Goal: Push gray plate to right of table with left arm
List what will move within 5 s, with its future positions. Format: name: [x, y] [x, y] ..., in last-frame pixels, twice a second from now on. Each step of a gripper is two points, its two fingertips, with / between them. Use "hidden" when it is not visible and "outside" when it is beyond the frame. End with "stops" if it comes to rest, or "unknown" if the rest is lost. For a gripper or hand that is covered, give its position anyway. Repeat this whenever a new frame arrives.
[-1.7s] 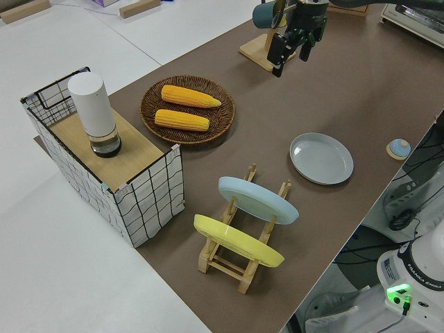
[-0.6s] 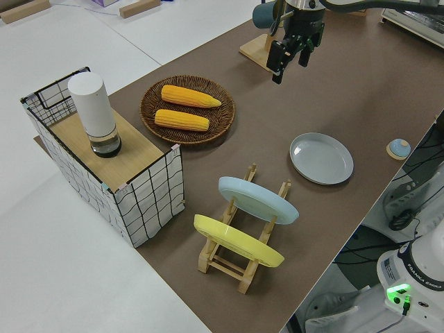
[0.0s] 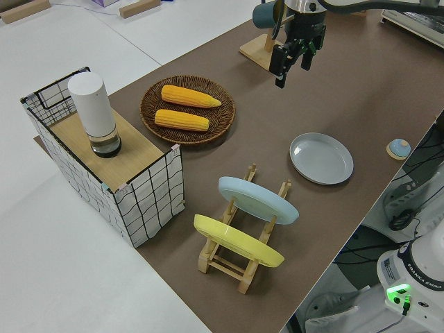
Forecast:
black robot gripper: [280, 86]/[305, 69] [285, 99]/[309, 81] [289, 111]/[313, 93] [292, 125]/[314, 107] [291, 144]/[312, 126] [290, 158]/[311, 140] [290, 163]/[310, 146] [290, 169]/[310, 152] [290, 175]/[309, 159] [292, 174]/[304, 164] [295, 172]/[298, 169]

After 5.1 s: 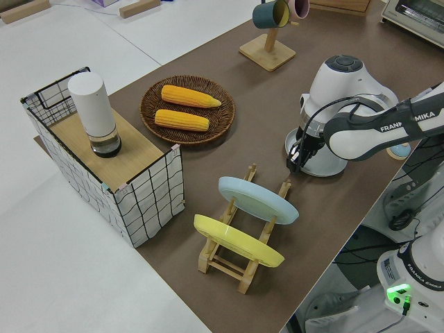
gray plate: [316, 152] [323, 141] [329, 130] [336, 118] [345, 107] [354, 95] [363, 84] [370, 74] [374, 72] [377, 70] [379, 69]
black robot gripper: [295, 171]/[297, 169] [305, 160]/[307, 158] [315, 148]/[317, 146] [326, 137]/[328, 135] [337, 127]/[339, 125] [348, 115]/[350, 112] [359, 102]/[361, 100] [368, 92]/[371, 90] [372, 90]/[375, 88] [376, 87]/[378, 85] [377, 86]/[382, 82]

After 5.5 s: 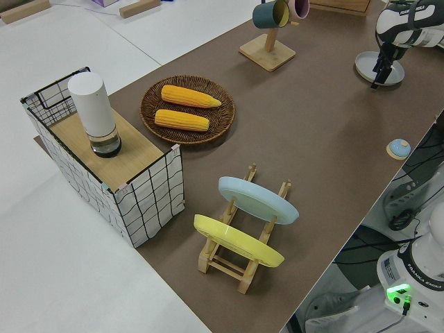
black robot gripper: [374, 87]/[386, 76] [355, 75]/[367, 63] [337, 63]/[348, 50] [320, 54]/[332, 40] [311, 59]/[327, 43] [303, 63]/[323, 46] [296, 68]/[319, 50] [293, 74]/[317, 56] [291, 80]/[315, 61] [290, 80]/[316, 61] [292, 75]/[318, 56]

